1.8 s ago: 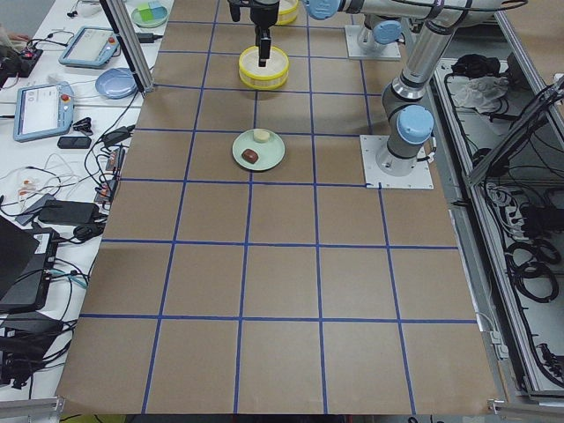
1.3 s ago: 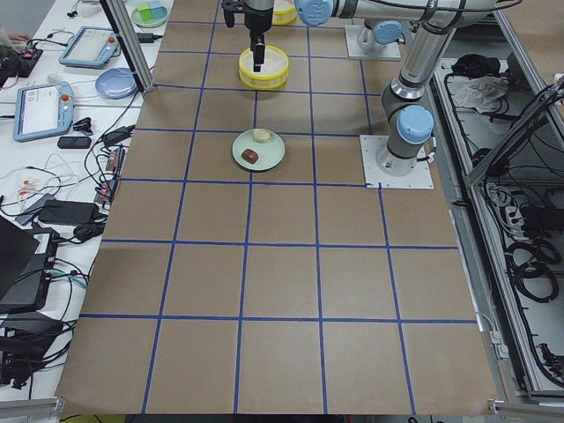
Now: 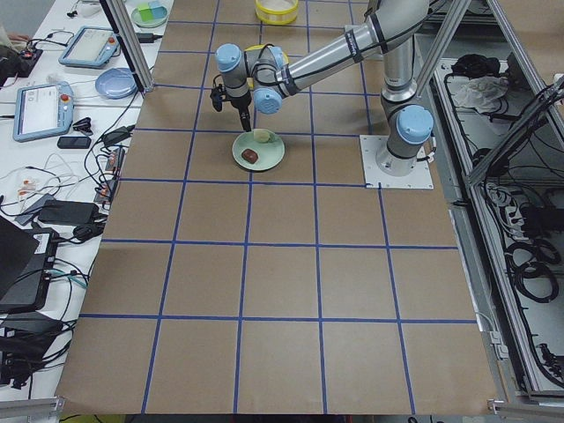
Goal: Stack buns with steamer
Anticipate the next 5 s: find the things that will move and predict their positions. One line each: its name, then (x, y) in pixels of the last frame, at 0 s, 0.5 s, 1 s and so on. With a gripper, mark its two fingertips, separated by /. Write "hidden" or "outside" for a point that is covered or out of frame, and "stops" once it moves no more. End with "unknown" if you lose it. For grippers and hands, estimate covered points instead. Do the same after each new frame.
pale yellow bun: (262, 136) (262, 136) (261, 135) (261, 134) (257, 129) (246, 116) (246, 79) (252, 61) (259, 61) (266, 61) (269, 61)
robot's left gripper: (249, 130)/(247, 113) (253, 135)/(250, 117) (258, 141)/(256, 124) (259, 139)/(256, 126) (257, 132)/(256, 131) (245, 122)/(245, 121) (242, 79)/(242, 78) (251, 48)/(251, 47) (261, 48)/(260, 47) (266, 58)/(261, 49) (268, 57)/(259, 41)

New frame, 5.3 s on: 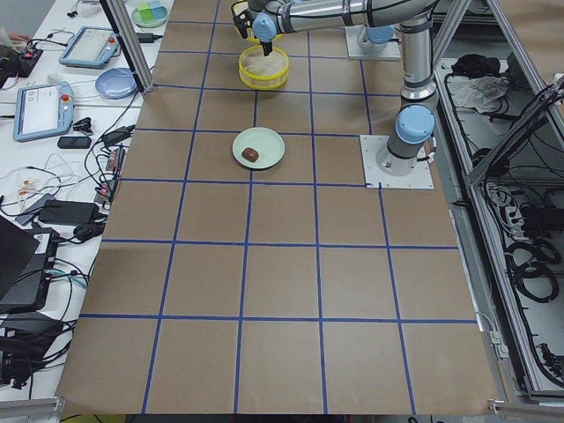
brown bun: (250, 155) (250, 155) (250, 155) (250, 155) (250, 155) (250, 155) (250, 155) (250, 155) (249, 149) (246, 135) (243, 122)
yellow steamer tier: (259, 19) (260, 31) (261, 43) (262, 53) stops
robot's left gripper: (266, 56)/(257, 40) (256, 59)/(247, 41) (251, 78)/(244, 58) (256, 122)/(252, 102) (250, 145)/(247, 125) (245, 154)/(242, 135) (245, 155)/(242, 135) (252, 158)/(249, 140) (251, 159)/(249, 143) (248, 154)/(247, 149) (242, 129)/(242, 128)
robot's right gripper: (262, 10)/(262, 9) (262, 26)/(262, 25) (263, 35)/(263, 34) (262, 43)/(262, 42) (263, 43)/(263, 42) (262, 42)/(262, 41) (260, 39)/(259, 32) (259, 1)/outside outside outside outside

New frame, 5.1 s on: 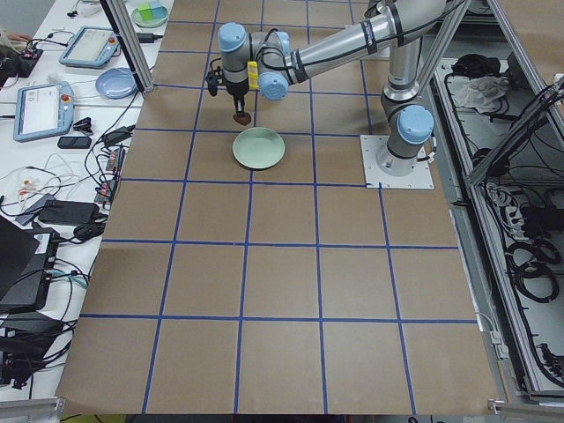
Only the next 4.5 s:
brown bun: (242, 118) (246, 74) (253, 56) (260, 41) stops
robot's left gripper: (242, 119)/(241, 117) (246, 71)/(246, 70) (257, 45)/(256, 44) (259, 48)/(258, 46) (262, 51)/(256, 37) (246, 57)/(241, 37) (252, 70)/(250, 53) (260, 69)/(257, 52) stops

